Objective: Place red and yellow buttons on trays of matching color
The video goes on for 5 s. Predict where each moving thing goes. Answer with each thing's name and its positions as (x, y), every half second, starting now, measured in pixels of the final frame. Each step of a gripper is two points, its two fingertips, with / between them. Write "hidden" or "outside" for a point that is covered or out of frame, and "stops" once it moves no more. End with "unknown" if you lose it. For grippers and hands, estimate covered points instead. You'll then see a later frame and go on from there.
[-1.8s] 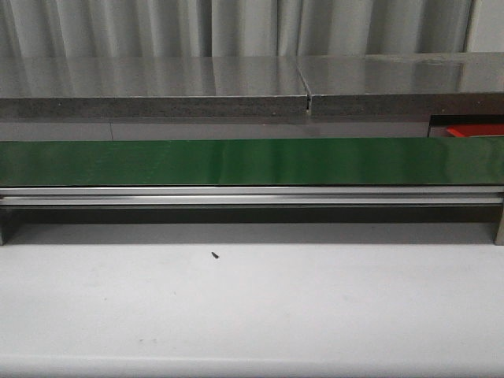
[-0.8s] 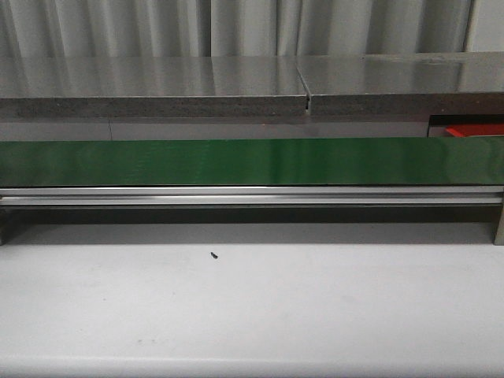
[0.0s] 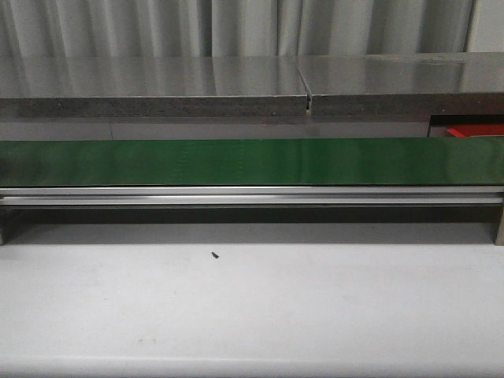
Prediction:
red mushroom push button: hidden hidden (15, 138) (36, 138) (60, 137) (84, 137) (107, 137) (131, 136) (154, 136) (179, 136) (206, 136)

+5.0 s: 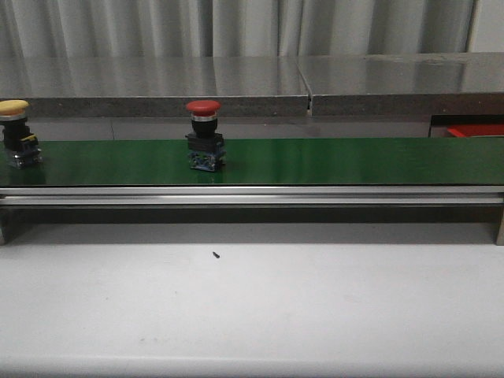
red mushroom push button: (206, 136) (231, 136) (257, 135) (280, 135) (306, 135) (328, 135) (352, 135) (377, 134) (479, 80) hidden hidden
yellow mushroom push button: (18, 134) (43, 134) (67, 134) (89, 134) (113, 134) (133, 134) (156, 133) (180, 133) (206, 133) (230, 133) (254, 132)
robot's right gripper: outside outside outside outside outside (488, 67)/outside (368, 101)/(416, 100) (361, 128)/(385, 127) (461, 58)/(486, 60) outside outside

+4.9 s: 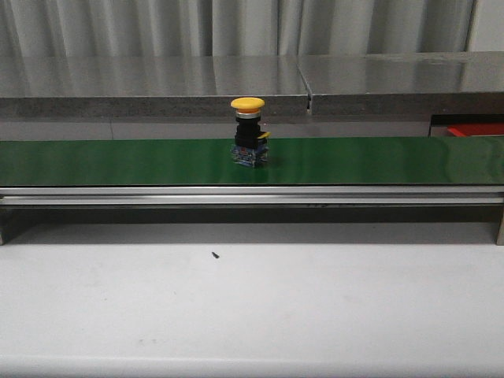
yellow mushroom push button: (250, 132) (272, 132) (293, 132) (318, 132) (342, 131) (363, 131) (380, 130) hidden hidden hidden hidden
robot's right gripper: outside outside outside outside (409, 118)/(449, 115) (357, 120)/(392, 117) (375, 120)/(395, 119) outside outside outside outside

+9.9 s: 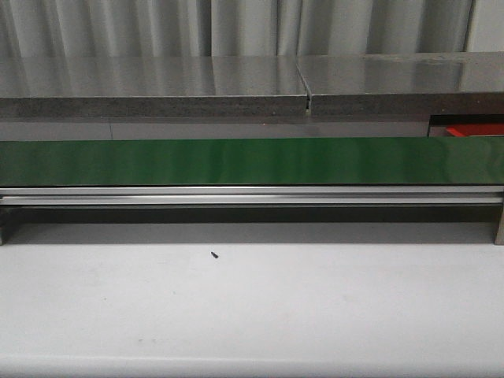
red mushroom push button: hidden hidden hidden (1, 142) (10, 138) (23, 134) (41, 134) (65, 134) (89, 133) (109, 133) (131, 133)

